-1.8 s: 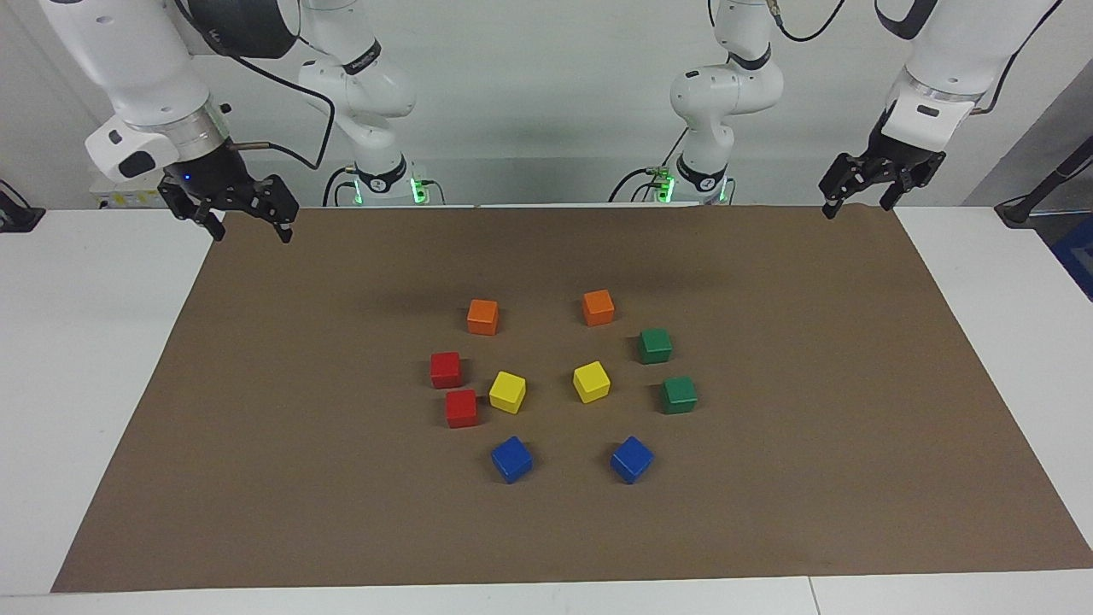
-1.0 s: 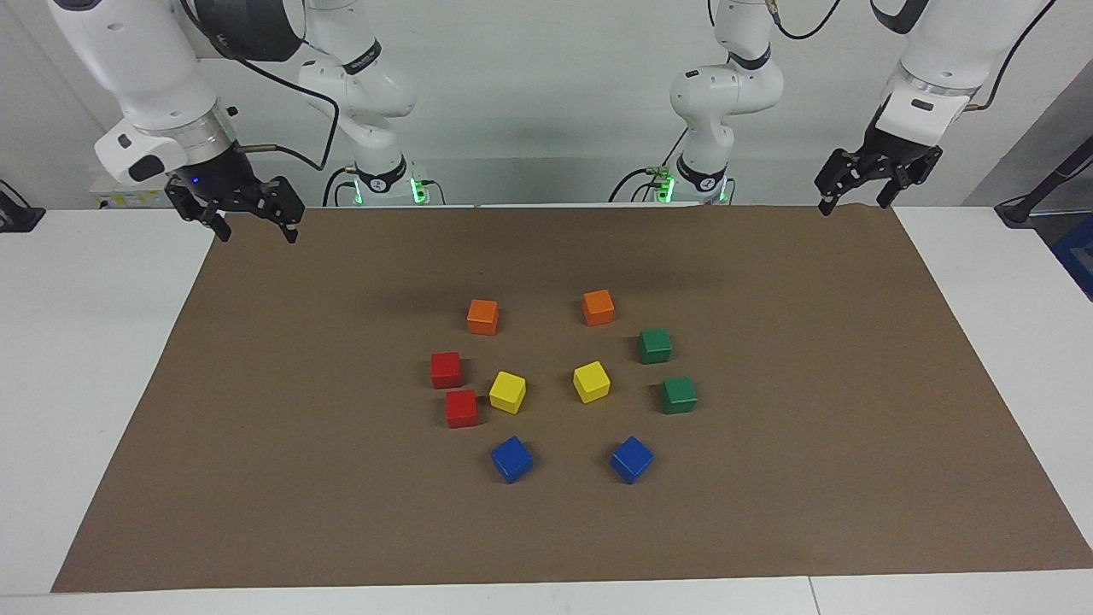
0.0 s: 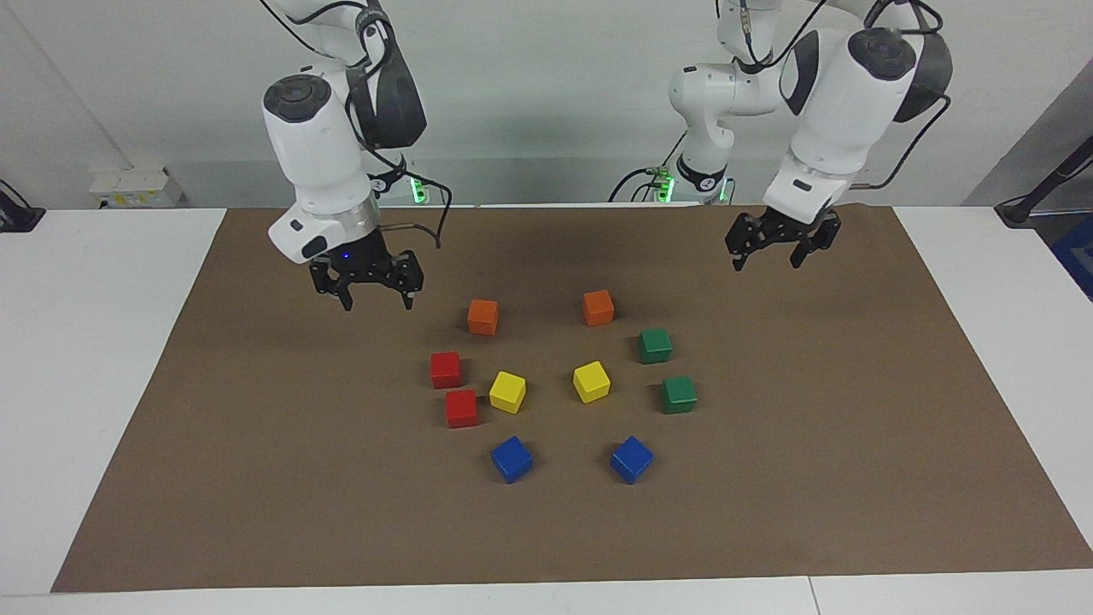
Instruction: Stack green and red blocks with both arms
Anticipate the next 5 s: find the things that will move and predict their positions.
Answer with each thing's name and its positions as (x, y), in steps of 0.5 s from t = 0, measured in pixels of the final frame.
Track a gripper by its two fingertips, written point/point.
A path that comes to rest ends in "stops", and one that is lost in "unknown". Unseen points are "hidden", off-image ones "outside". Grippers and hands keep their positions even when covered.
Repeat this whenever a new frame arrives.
red block: (446, 369) (446, 369) (446, 369) (446, 369) (446, 369) (446, 369) (446, 369) (446, 369) (446, 369) (427, 366) (350, 378)
green block: (654, 345) (654, 345) (654, 345) (654, 345) (654, 345) (653, 345) (667, 345) (734, 334) (849, 311) (852, 315) (849, 321)
robot's left gripper: (742, 265)/(795, 262) (671, 322)/(719, 319) (649, 341)/(694, 338) (630, 344)/(674, 342) (628, 348)/(672, 346) (629, 350)/(668, 349) (639, 352)/(664, 352) (717, 339)/(745, 337) (835, 312)/(863, 312) (837, 319)/(862, 318) (839, 324)/(864, 323)
robot's right gripper: (350, 305)/(405, 304) (379, 328)/(432, 327) (389, 342)/(441, 339) (402, 355)/(454, 351) (410, 363)/(461, 358) (414, 370)/(463, 367) (420, 370)/(468, 367) (423, 371)/(471, 368) (427, 373)/(469, 371) (418, 369)/(446, 368) (270, 383)/(300, 382)

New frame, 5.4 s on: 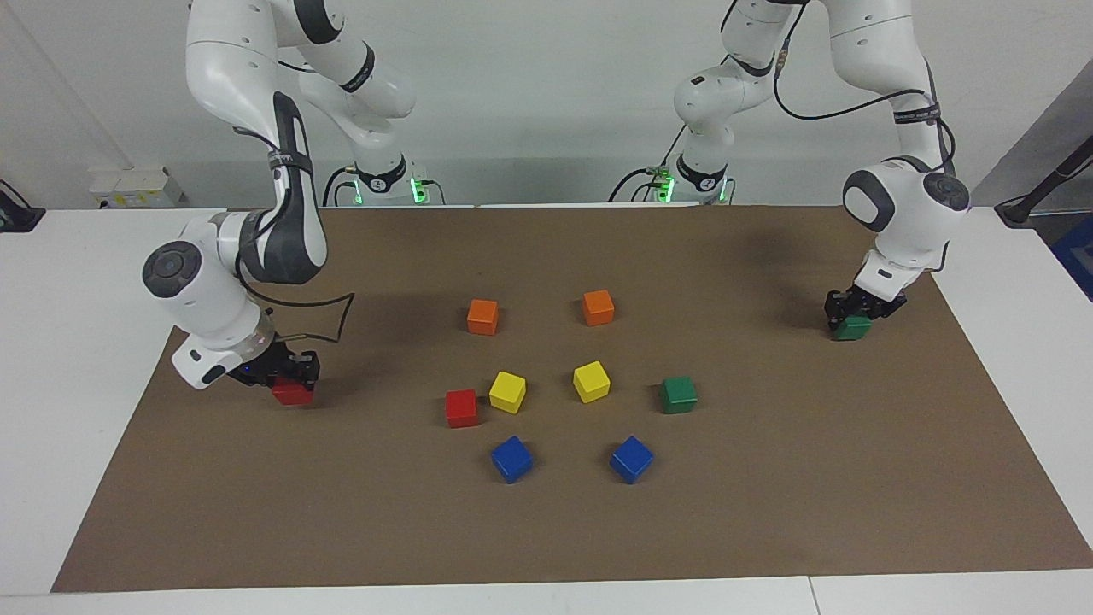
green block: (678, 395) (678, 395) (678, 395) (678, 395) (678, 395) (678, 395) (678, 395) (678, 395) (678, 395) (681, 396) (753, 356)
robot's left gripper: (835, 328)/(859, 327) (833, 329)/(857, 328) (831, 327)/(872, 325) (854, 318)/(904, 320) (746, 347)/(798, 346) (683, 389)/(731, 388) (673, 404)/(721, 403) (665, 405)/(713, 406) (655, 403)/(699, 406) (672, 408)/(700, 410) (753, 363)/(784, 362)
robot's right gripper: (283, 390)/(312, 388) (288, 393)/(317, 390) (291, 396)/(320, 392) (285, 396)/(324, 390) (271, 383)/(323, 375) (310, 361)/(369, 353) (404, 375)/(460, 371) (417, 398)/(472, 393) (428, 409)/(481, 404) stops

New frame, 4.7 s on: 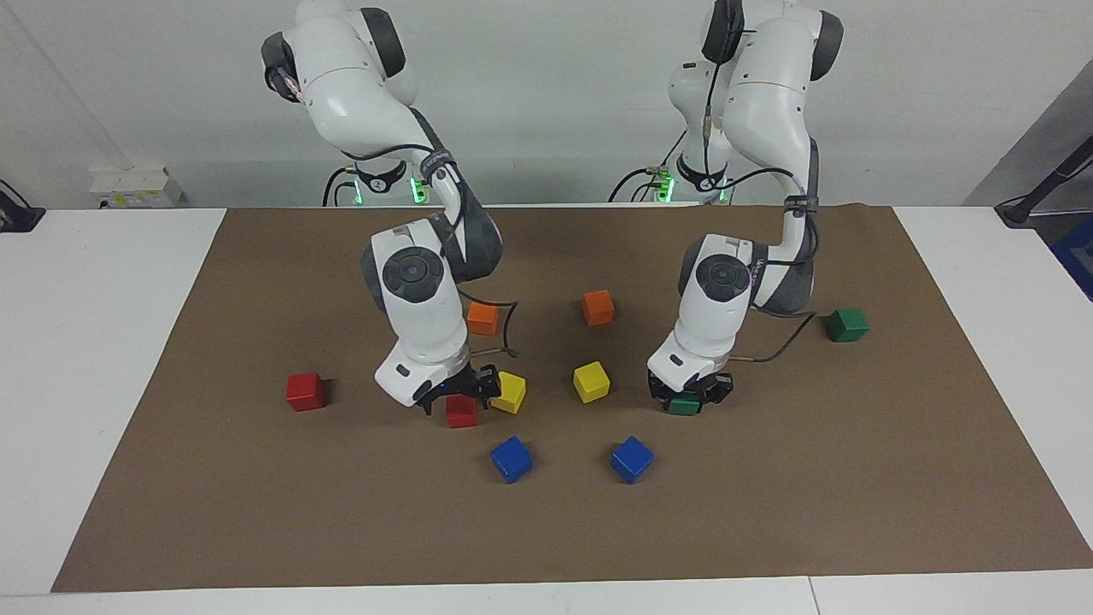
red block: (461, 408) (460, 408) (418, 392) (337, 367) (266, 359) (253, 358) (265, 350) (280, 355) (289, 368) stops
green block: (683, 396) (813, 322) (862, 303) (872, 298) (864, 304) stops
robot's left gripper: (695, 403)/(724, 403) (808, 324)/(840, 325) (858, 303)/(887, 305) (853, 307)/(880, 308) (851, 314)/(878, 313) (845, 317)/(871, 317) (844, 318)/(869, 317) (846, 319)/(872, 318) (838, 317)/(882, 316) (863, 310)/(911, 310) (877, 293)/(929, 291)
robot's right gripper: (434, 413)/(483, 409) (437, 411)/(479, 407) (422, 401)/(452, 398) (293, 359)/(330, 355) (230, 361)/(266, 355) (251, 347)/(283, 342) (255, 341)/(287, 337) (264, 360)/(296, 355) (278, 370)/(309, 365) stops

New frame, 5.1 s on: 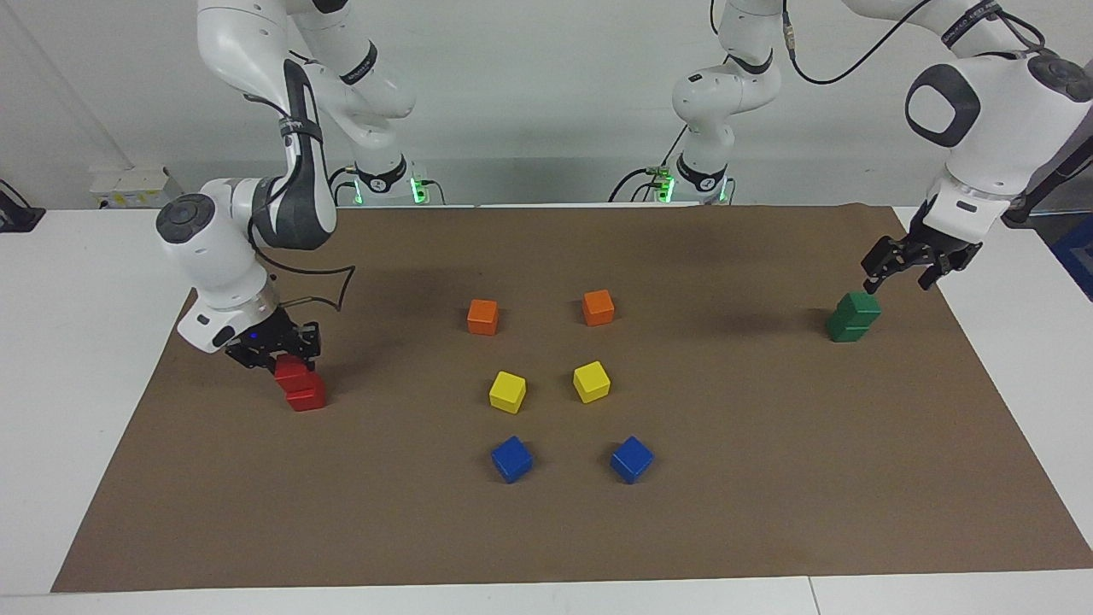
robot's left gripper: (874, 289)/(925, 285) (872, 264)/(924, 258) (862, 235)/(915, 229) (857, 212)/(912, 207) stops
robot's right gripper: (279, 373)/(310, 368) (278, 374)/(308, 368) (278, 377)/(308, 372) (278, 378)/(308, 373) (277, 379)/(308, 373) (277, 380)/(310, 373) (265, 379)/(317, 368) (253, 361)/(308, 353) (248, 267)/(308, 263) (241, 256)/(302, 252) (251, 253)/(311, 248)

